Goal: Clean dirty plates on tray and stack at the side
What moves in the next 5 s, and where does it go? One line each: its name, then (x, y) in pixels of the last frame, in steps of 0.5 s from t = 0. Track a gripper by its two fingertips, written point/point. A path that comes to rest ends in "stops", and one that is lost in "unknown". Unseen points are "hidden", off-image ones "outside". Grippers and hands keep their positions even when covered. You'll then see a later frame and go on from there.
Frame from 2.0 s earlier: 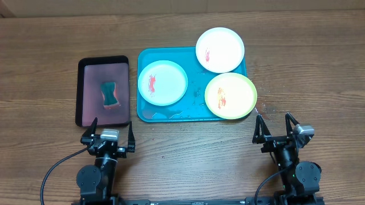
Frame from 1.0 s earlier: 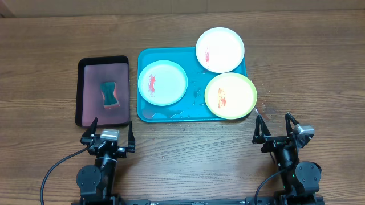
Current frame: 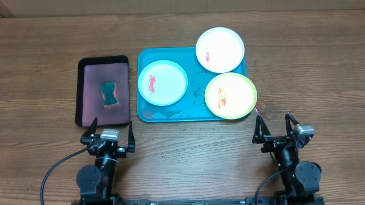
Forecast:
robot's left gripper: (98, 119)/(129, 122) (98, 119)/(129, 122) (98, 119)/(129, 122) (98, 118)/(130, 121) (92, 112)/(127, 117) (90, 80)/(124, 86) (104, 74)/(132, 75) (82, 81)/(112, 73) (79, 85)/(108, 75) (84, 88)/(111, 80) (93, 86)/(111, 81)
robot's right gripper: (259, 115)/(290, 114) (260, 115)/(290, 114) (260, 115)/(290, 113) (260, 114)/(291, 113) (256, 110)/(287, 104) (247, 64)/(281, 57) (222, 48)/(247, 44) (188, 65)/(205, 62) (194, 76)/(202, 76) (192, 85)/(196, 84) (195, 85)/(195, 85)

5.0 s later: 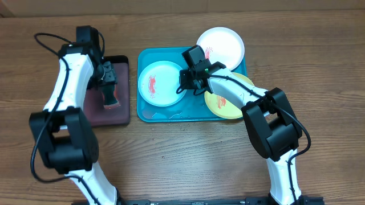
light blue plate: (163, 84) (163, 84) (163, 84) (164, 87) (166, 87) (166, 88) (168, 89) (166, 89) (164, 93) (166, 91) (167, 92)
green and pink sponge: (110, 95) (110, 95) (113, 91) (120, 68) (149, 79) (154, 88) (169, 90) (172, 88) (163, 94) (165, 89) (172, 89)
robot's left gripper: (94, 86)/(111, 82) (106, 95)/(114, 94) (109, 92)/(109, 92) (116, 63)/(116, 63) (153, 75)/(153, 75) (149, 83)/(149, 83) (167, 87)/(167, 87) (170, 85)/(170, 85) (164, 93)/(164, 93) (162, 84)/(162, 84) (160, 92)/(161, 92)
robot's right gripper: (195, 85)/(195, 85) (195, 85)/(195, 85) (195, 85)/(195, 85) (195, 87)/(195, 87) (197, 89)/(197, 89) (197, 89)/(197, 89) (198, 89)/(198, 89) (197, 89)/(197, 89) (195, 92)/(195, 92) (197, 99)/(197, 99) (197, 99)/(197, 99)

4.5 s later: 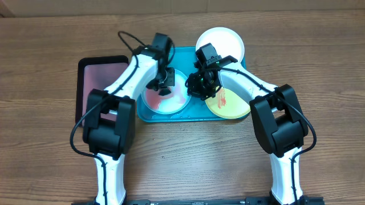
green and pink sponge: (164, 89) (172, 89) (179, 88) (171, 93) (162, 93) (160, 90) (161, 95) (172, 91) (160, 95) (169, 93) (153, 92)
robot's left gripper: (163, 85)/(163, 85) (159, 91)/(159, 91) (185, 86)/(185, 86) (150, 86)/(150, 86) (177, 90)/(177, 90) (148, 88)/(148, 88) (166, 91)/(166, 91) (169, 87)/(169, 87) (159, 94)/(159, 94) (172, 86)/(172, 86) (153, 94)/(153, 94)

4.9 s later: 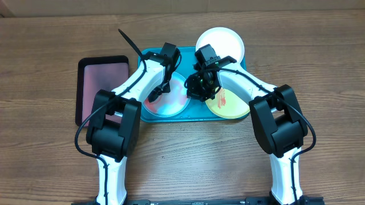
light blue plate: (166, 94) (168, 93) (170, 93) (175, 89) (185, 75) (190, 62) (194, 50) (184, 60) (178, 78) (176, 86) (176, 86)
green and pink sponge: (155, 94) (149, 86) (144, 78) (142, 72) (149, 73) stops
robot's left gripper: (149, 92)/(149, 92) (181, 92)/(181, 92) (155, 80)/(156, 80) (142, 68)/(143, 68) (148, 68)/(148, 68) stops
robot's right gripper: (197, 100)/(197, 100) (198, 101)/(198, 101) (198, 100)/(198, 100) (209, 96)/(209, 96) (217, 78)/(217, 78) (217, 69)/(217, 69) (214, 59)/(214, 59) (214, 74)/(214, 74) (205, 95)/(211, 96) (197, 85)/(210, 84) (205, 86)/(207, 85)

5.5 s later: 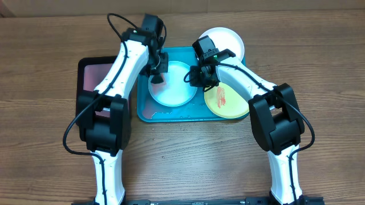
light blue plate: (173, 84) (173, 83) (173, 83) (169, 82) (174, 85) (164, 91) (165, 95) (165, 93) (167, 92) (174, 93) (186, 85)
green and pink sponge: (157, 77) (157, 86) (178, 91) (156, 87) (178, 91) (163, 93) (177, 90) (152, 90) (166, 90) (163, 75) (155, 63)
robot's left gripper: (157, 72)/(157, 72) (157, 79)/(157, 79) (179, 89)/(179, 89) (148, 81)/(148, 81) (179, 87)/(179, 87) (158, 89)/(158, 89) (179, 86)/(179, 86) (143, 84)/(143, 84) (173, 87)/(173, 87) (156, 59)/(156, 59) (154, 59)/(154, 59)
robot's right gripper: (204, 86)/(204, 86) (204, 86)/(204, 86) (204, 86)/(204, 86) (201, 87)/(201, 87) (205, 90)/(205, 90) (196, 95)/(196, 95) (198, 97)/(198, 97) (198, 96)/(198, 96) (200, 96)/(200, 96) (202, 99)/(202, 99) (220, 79)/(220, 79)

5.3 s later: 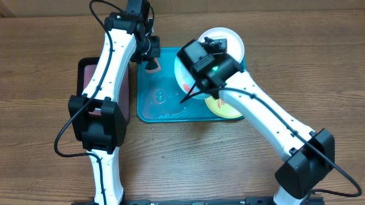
light blue plate: (197, 71) (197, 53) (202, 52) (208, 56) (243, 49) (274, 60) (283, 74) (281, 78) stops
yellow plate: (230, 95) (230, 95) (230, 95) (230, 95) (230, 95) (230, 95) (230, 95) (230, 95) (226, 94) (217, 91) (212, 89)
white plate: (220, 50) (220, 50) (220, 50) (220, 50) (220, 50) (220, 50) (220, 50) (220, 50) (220, 48) (219, 43) (218, 39)
robot's right gripper: (226, 72)/(226, 72) (222, 61)/(222, 61) (221, 55)/(221, 55) (228, 69)/(228, 69) (274, 60)/(274, 60) (318, 80)/(318, 80) (306, 95)/(310, 98) (288, 88)/(300, 96) (252, 94)/(263, 96) (259, 102)/(259, 102) (223, 93)/(223, 93)

